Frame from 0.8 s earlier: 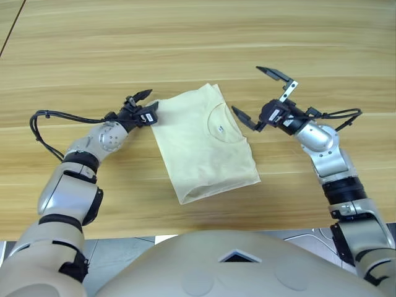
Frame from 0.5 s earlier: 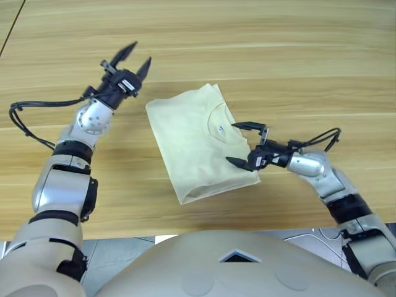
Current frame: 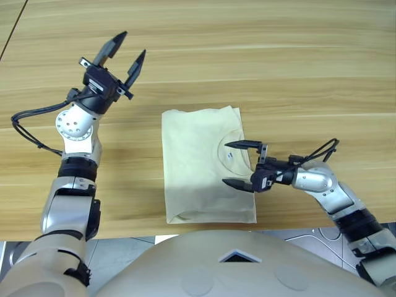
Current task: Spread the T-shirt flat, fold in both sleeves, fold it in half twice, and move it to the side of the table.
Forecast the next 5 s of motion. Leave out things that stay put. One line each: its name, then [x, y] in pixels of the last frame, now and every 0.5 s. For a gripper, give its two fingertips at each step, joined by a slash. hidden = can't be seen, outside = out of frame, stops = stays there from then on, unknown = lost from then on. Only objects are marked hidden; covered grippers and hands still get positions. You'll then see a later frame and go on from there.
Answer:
pale yellow T-shirt: [207, 167] [207, 167] [207, 167] [207, 167] [207, 167] [206, 167] [206, 168] [209, 170] [213, 174] stops
left gripper: [127, 32]/[145, 50] [148, 106]/[155, 126] [168, 181]/[165, 202] [175, 194]/[168, 221] [176, 199]/[169, 222] [175, 205]/[169, 220] [173, 211]/[170, 219] [172, 211]/[168, 218] [171, 215]/[170, 223] [174, 216]/[172, 226] [177, 216]/[173, 228]
right gripper: [224, 145]/[222, 180] [236, 163]/[239, 196] [248, 180]/[255, 212] [245, 186]/[255, 217] [246, 194]/[255, 222] [246, 203]/[253, 221] [245, 211]/[250, 219] [248, 216]/[253, 222] [254, 217]/[259, 223] stops

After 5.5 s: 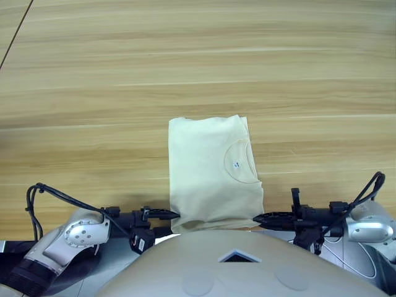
pale yellow T-shirt: [214, 175] [214, 175] [214, 173] [212, 161] [210, 149] [209, 136] [209, 120] [213, 118] [213, 118] [224, 112] [271, 116]
left gripper: [181, 216]/[175, 230] [181, 218]/[176, 227] [181, 213]/[178, 219] [180, 179]/[178, 184] [178, 144]/[178, 149] [177, 113]/[178, 117] [177, 93]/[180, 99] [163, 57]/[178, 70] [157, 53]/[173, 69] [135, 52]/[155, 66] [110, 50]/[135, 58]
right gripper: [252, 219]/[259, 225] [252, 218]/[258, 225] [251, 211]/[257, 217] [249, 176]/[253, 182] [247, 142]/[249, 148] [244, 115]/[245, 121] [246, 112]/[243, 119] [265, 78]/[249, 99] [233, 48]/[211, 84] [217, 57]/[199, 91] [280, 66]/[256, 83]

